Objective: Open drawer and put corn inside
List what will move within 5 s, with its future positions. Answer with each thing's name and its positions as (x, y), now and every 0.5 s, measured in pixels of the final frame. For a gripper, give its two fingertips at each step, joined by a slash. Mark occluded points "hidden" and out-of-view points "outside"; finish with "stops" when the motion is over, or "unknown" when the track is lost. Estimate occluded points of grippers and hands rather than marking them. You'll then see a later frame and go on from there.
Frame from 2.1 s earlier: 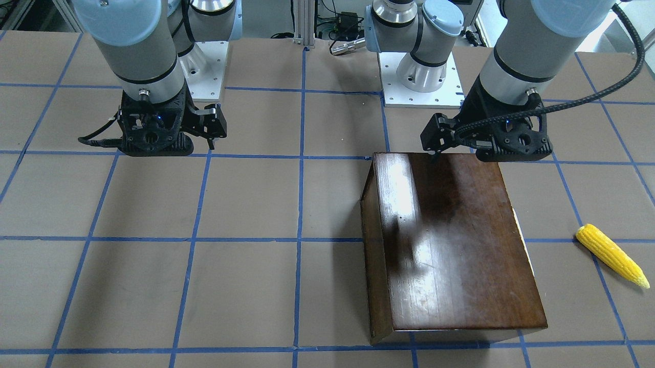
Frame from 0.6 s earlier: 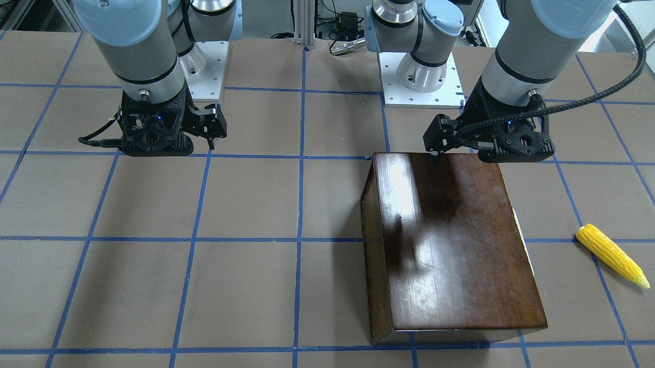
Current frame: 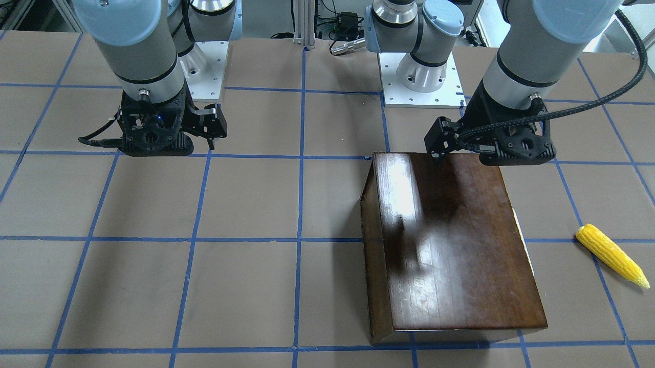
robot's left gripper: (484, 160)/(436, 162) (484, 161)/(436, 162) (482, 157)/(433, 159) (481, 159)/(433, 160) (492, 162)/(443, 164) (547, 169)/(499, 175) (599, 188)/(555, 188) (612, 214)/(573, 208) (583, 236)/(550, 228) (561, 244)/(533, 237) (547, 249)/(522, 241)

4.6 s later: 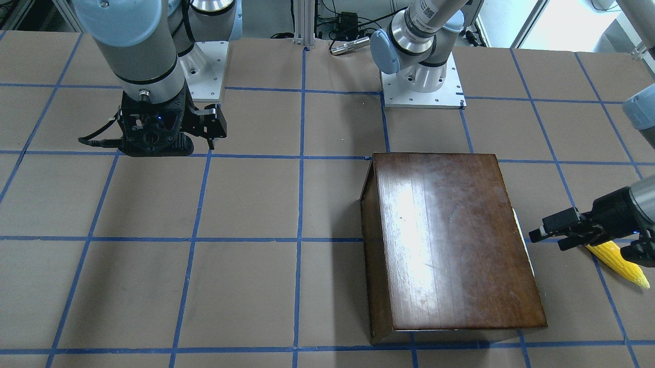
wooden drawer with white handle: (463, 245) (463, 245) (463, 245) (463, 245) (463, 245) (463, 245) (464, 245) (465, 245) (469, 245) (474, 245) (480, 245)
robot's left gripper: (558, 246)/(531, 238) (545, 249)/(521, 242) (539, 249)/(516, 242) (534, 251)/(512, 244) (527, 250)/(506, 243) (527, 249)/(505, 243) (531, 250)/(509, 244) (535, 251)/(513, 244) (540, 250)/(517, 244) (548, 249)/(524, 243) (555, 248)/(531, 243)

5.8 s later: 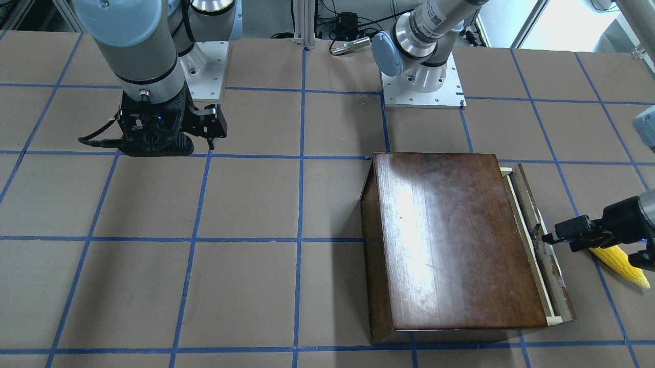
wooden drawer with white handle: (489, 245) (497, 245) (504, 245) (511, 244) (517, 243) stops
robot's left gripper: (568, 248)/(542, 242) (577, 247)/(551, 241) (584, 245)/(558, 241) (591, 244)/(564, 240) (597, 241)/(571, 237) (604, 241)/(576, 237) (619, 238)/(591, 235) (649, 236)/(622, 240) (639, 239)/(617, 248) (632, 239)/(613, 256) (621, 244)/(605, 263)

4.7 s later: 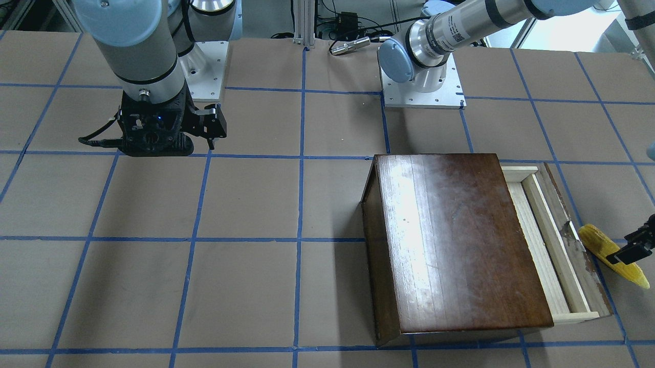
yellow corn cob: (613, 255) (611, 256) (613, 255) (626, 252) (640, 249) (639, 242) (629, 237) (583, 243) (555, 248) (546, 250) (536, 252)
robot's left gripper: (627, 241)/(610, 260) (616, 245)/(601, 263) (609, 251)/(602, 259) (614, 257)/(609, 262) (644, 252)/(637, 255) outside/(652, 244) (633, 235)/(624, 237) (579, 241)/(571, 241) (554, 243)/(546, 244) (542, 245)/(535, 246) (554, 242)/(528, 246)

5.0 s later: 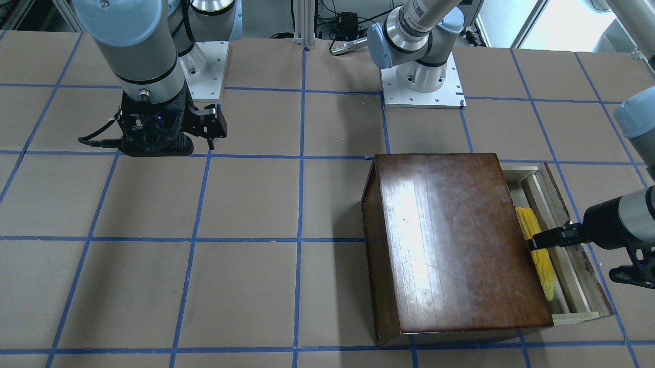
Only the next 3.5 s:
robot's left gripper: (554, 242)/(528, 246) (571, 233)/(535, 238) (569, 225)/(525, 226) (530, 210)/(481, 208) (496, 192)/(447, 194) (468, 177)/(420, 178) (466, 155)/(418, 152) (470, 152)/(423, 147)

